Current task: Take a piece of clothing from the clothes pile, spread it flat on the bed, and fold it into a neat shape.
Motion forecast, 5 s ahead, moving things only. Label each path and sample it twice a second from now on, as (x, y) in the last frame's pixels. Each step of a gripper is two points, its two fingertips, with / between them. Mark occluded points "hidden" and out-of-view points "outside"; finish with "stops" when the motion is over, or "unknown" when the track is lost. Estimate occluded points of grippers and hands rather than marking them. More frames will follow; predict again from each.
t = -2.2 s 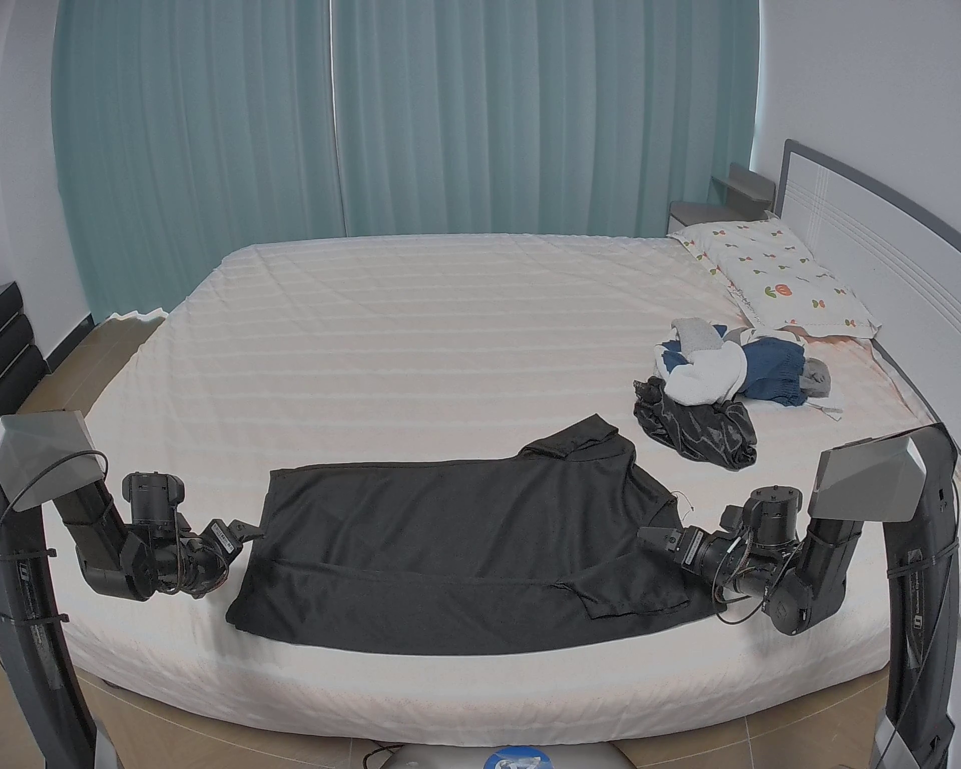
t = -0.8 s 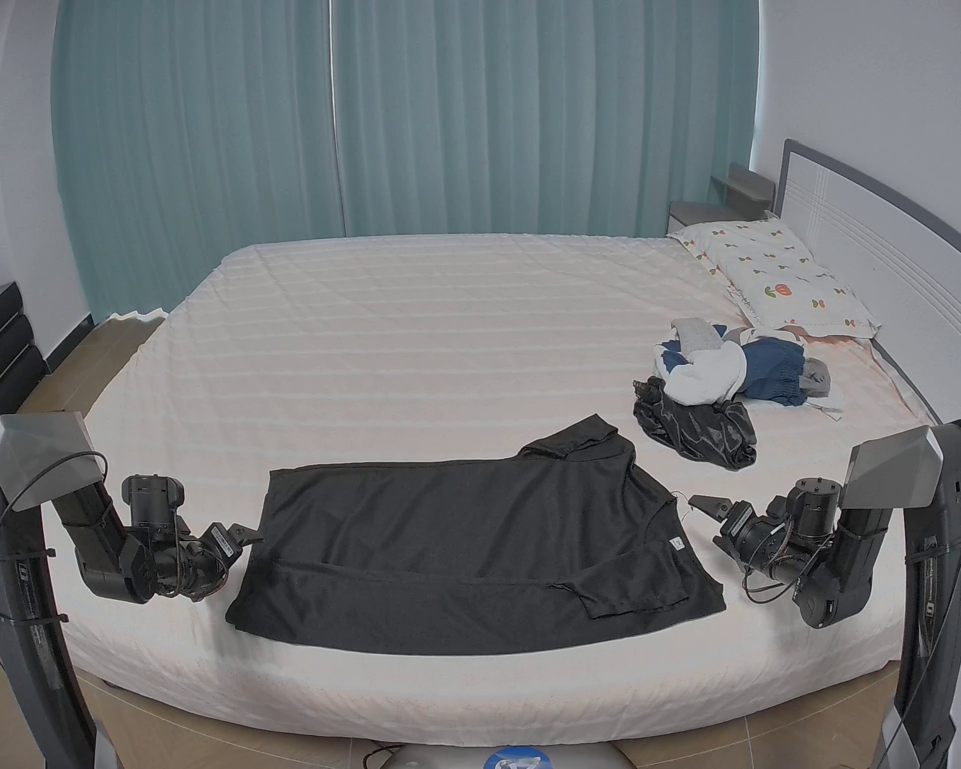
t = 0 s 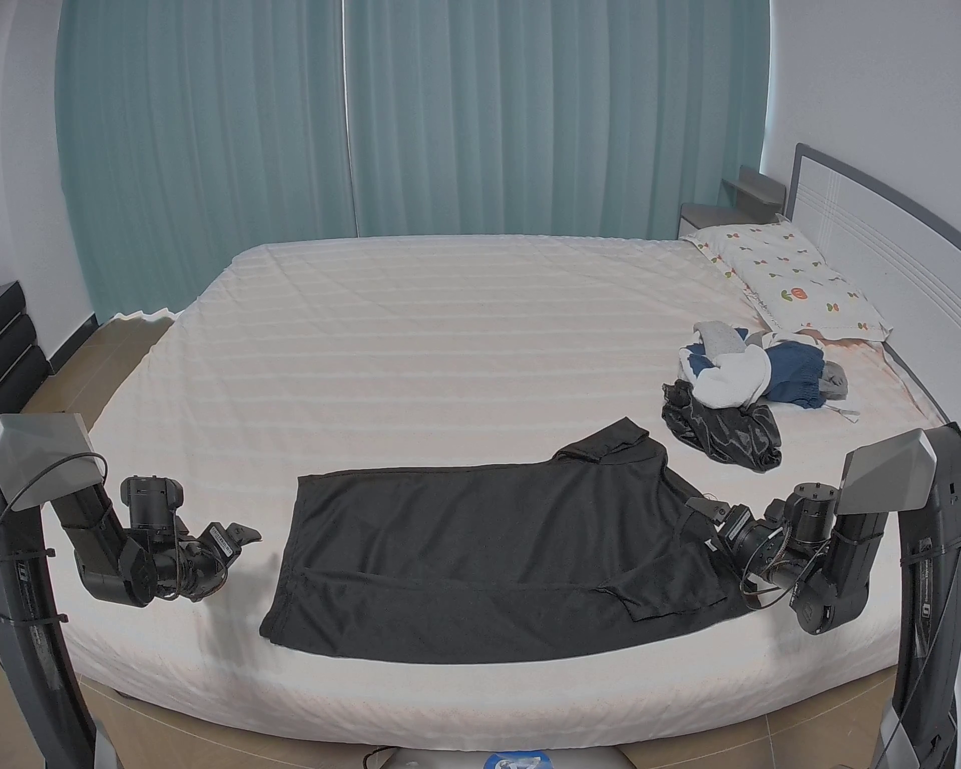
black T-shirt: (518, 556) (514, 578) stops
robot's left gripper: (223, 577)/(259, 536) (229, 569)/(264, 524) (242, 522)/(275, 474) (275, 486)/(309, 448) (286, 497)/(323, 468) (290, 507)/(329, 479) (306, 491)/(308, 490) (302, 493)/(304, 491) stops
robot's right gripper: (694, 497)/(716, 534) (693, 500)/(715, 537) (691, 503)/(714, 540) (689, 506)/(712, 543) (686, 511)/(711, 547) (686, 512)/(710, 547) (686, 511)/(711, 546) (680, 486)/(711, 518) (663, 442)/(703, 464) (639, 445)/(681, 463) (664, 456)/(667, 457)

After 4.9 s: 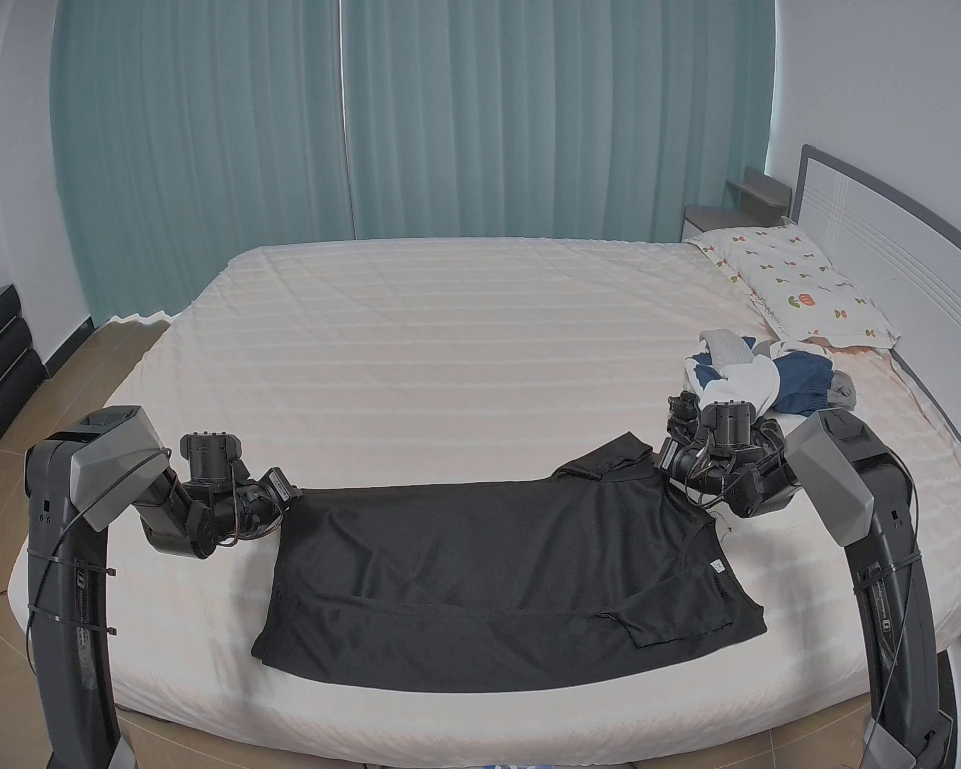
black T-shirt: (512, 578) (511, 574) (509, 569) (508, 569) (508, 568) (509, 568) (510, 575) (514, 587) (514, 595) (515, 600) (516, 605)
robot's left gripper: (299, 495)/(301, 493) (296, 486)/(298, 484) (285, 473)/(287, 471) (276, 474)/(278, 472) (275, 471)/(277, 469) (278, 469)/(280, 467) (278, 480)/(280, 479) (279, 505)/(282, 504) (275, 522)/(277, 522) (273, 542)/(275, 542) (275, 573)/(277, 574)
robot's right gripper: (659, 452)/(662, 454) (678, 442)/(680, 444) (669, 426)/(671, 427) (673, 433)/(675, 435) (680, 430)/(682, 431) (687, 432)/(689, 434) (692, 448)/(694, 450) (691, 483)/(694, 485) (700, 499)/(702, 500) (705, 521)/(708, 522) (712, 540)/(715, 541)

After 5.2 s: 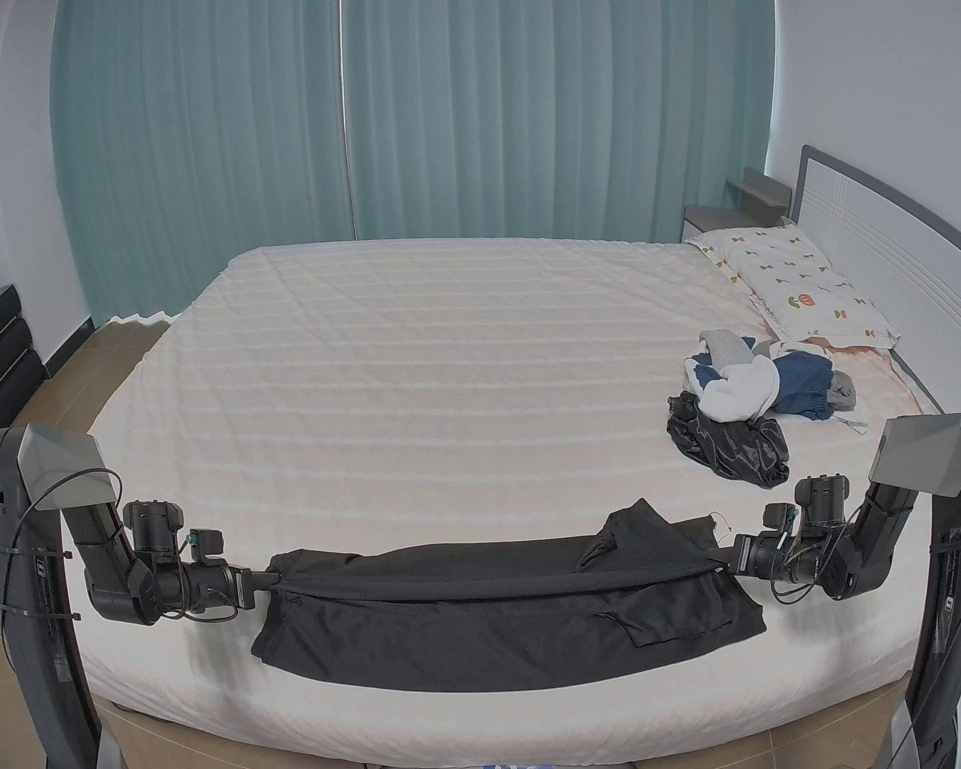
robot's left gripper: (274, 575)/(277, 575) (258, 572)/(297, 581) (253, 560)/(289, 557) (248, 512)/(281, 481) (274, 542)/(315, 514) (246, 529)/(296, 506) (243, 536)/(288, 495) (236, 574)/(282, 531) (249, 585)/(296, 546) (266, 569)/(269, 567) (265, 561)/(268, 559)
robot's right gripper: (713, 547)/(716, 548) (697, 543)/(729, 550) (704, 485)/(733, 512) (700, 463)/(722, 502) (695, 477)/(716, 515) (704, 474)/(727, 513) (704, 477)/(733, 521) (688, 506)/(728, 547) (687, 520)/(728, 560) (683, 531)/(726, 570) (674, 537)/(718, 576)

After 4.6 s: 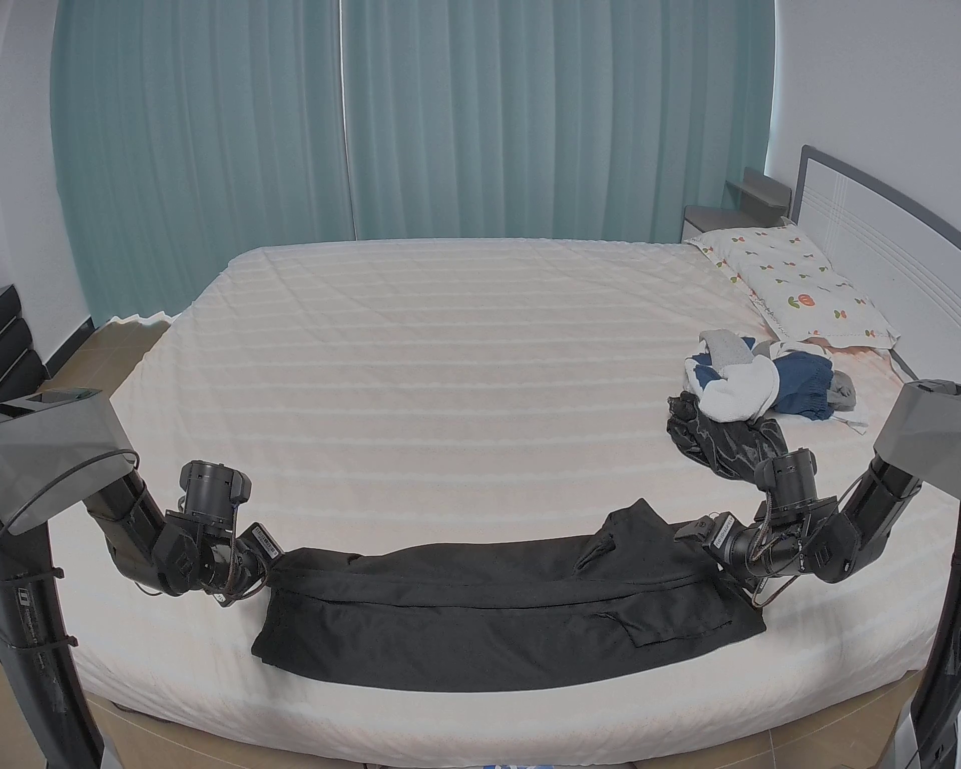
black T-shirt: (517, 607) (517, 607) (517, 607) (512, 593) (508, 578) (513, 597) stops
robot's left gripper: (265, 567)/(268, 564) (265, 561)/(268, 558) (265, 560)/(267, 558) (259, 550)/(262, 548) (249, 476)/(251, 473) (258, 536)/(261, 534) (268, 577)/(272, 576) (243, 590)/(296, 569) (226, 549)/(274, 514) (258, 552)/(305, 517) (278, 550)/(299, 536)
robot's right gripper: (680, 531)/(723, 571) (675, 539)/(720, 577) (681, 549)/(707, 570) (700, 539)/(702, 541) (695, 462)/(697, 465) (701, 515)/(703, 517) (700, 549)/(703, 551) (682, 538)/(730, 564) (692, 489)/(730, 526) (686, 481)/(715, 521) (685, 489)/(713, 528)

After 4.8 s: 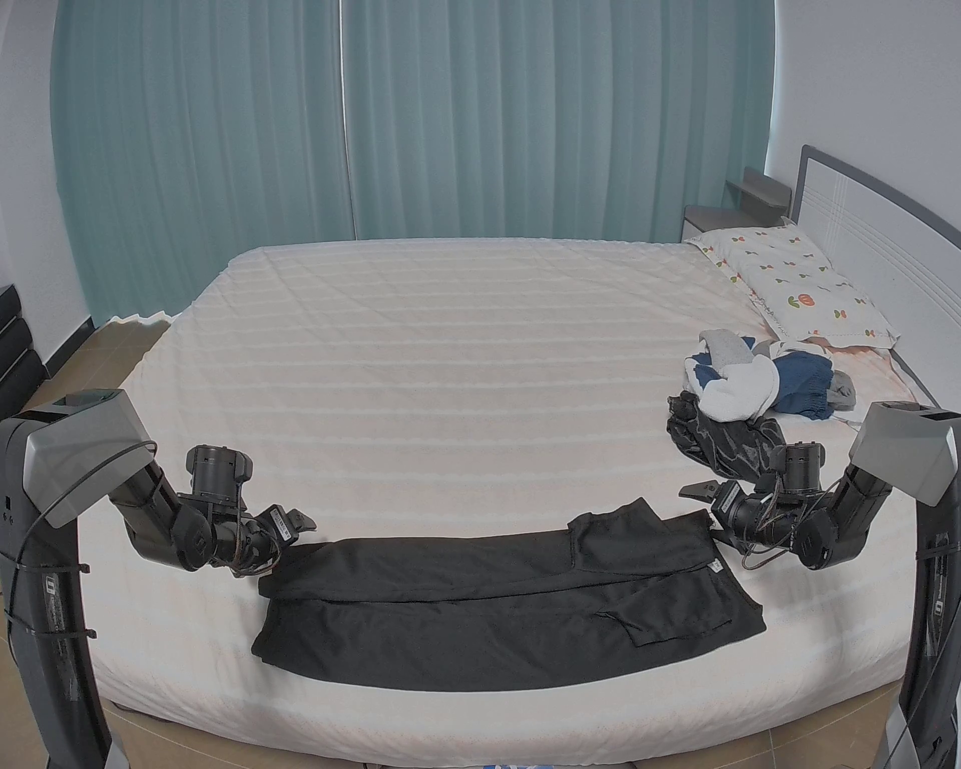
robot's left gripper: (267, 558)/(314, 526) (274, 540)/(276, 538) (269, 538)/(271, 536) (269, 540)/(272, 537) (270, 540)/(272, 538) (269, 541)/(272, 538) (250, 560)/(292, 520) stops
robot's right gripper: (685, 487)/(714, 526) (685, 489)/(713, 529) (685, 487)/(713, 526) (683, 482)/(711, 520) (699, 502)/(701, 505) (700, 494)/(712, 510) (684, 470)/(714, 505) (650, 501)/(690, 522) (673, 523)/(675, 524) (692, 533)/(695, 534) (680, 521)/(720, 543)

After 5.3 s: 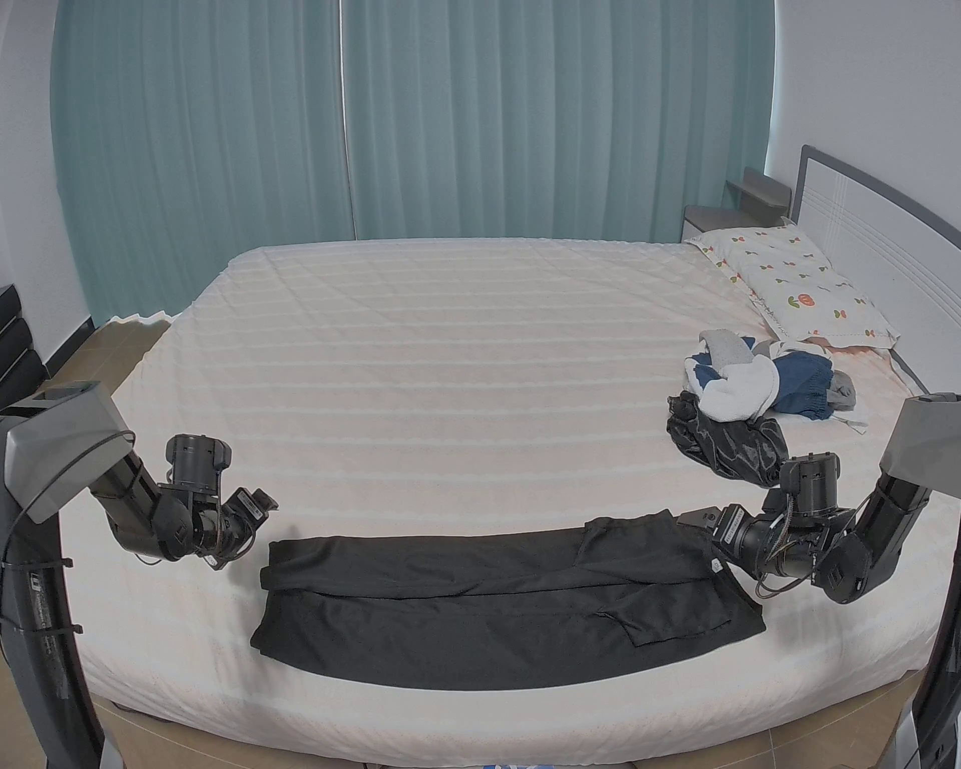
robot's left gripper: (237, 550)/(277, 506) (233, 592)/(279, 548) (257, 602)/(304, 556) (270, 578)/(276, 572) (264, 557)/(266, 554) (263, 481)/(266, 478) (261, 524)/(264, 521) (272, 588)/(276, 586) (230, 596)/(281, 562) (249, 544)/(293, 504) (269, 547)/(305, 515)
robot's right gripper: (682, 514)/(722, 549) (667, 529)/(707, 570) (663, 538)/(704, 578) (656, 538)/(700, 576) (669, 554)/(680, 562) (680, 470)/(682, 472) (688, 515)/(691, 517) (686, 563)/(689, 564) (682, 529)/(730, 560) (690, 483)/(725, 528) (689, 489)/(720, 534)

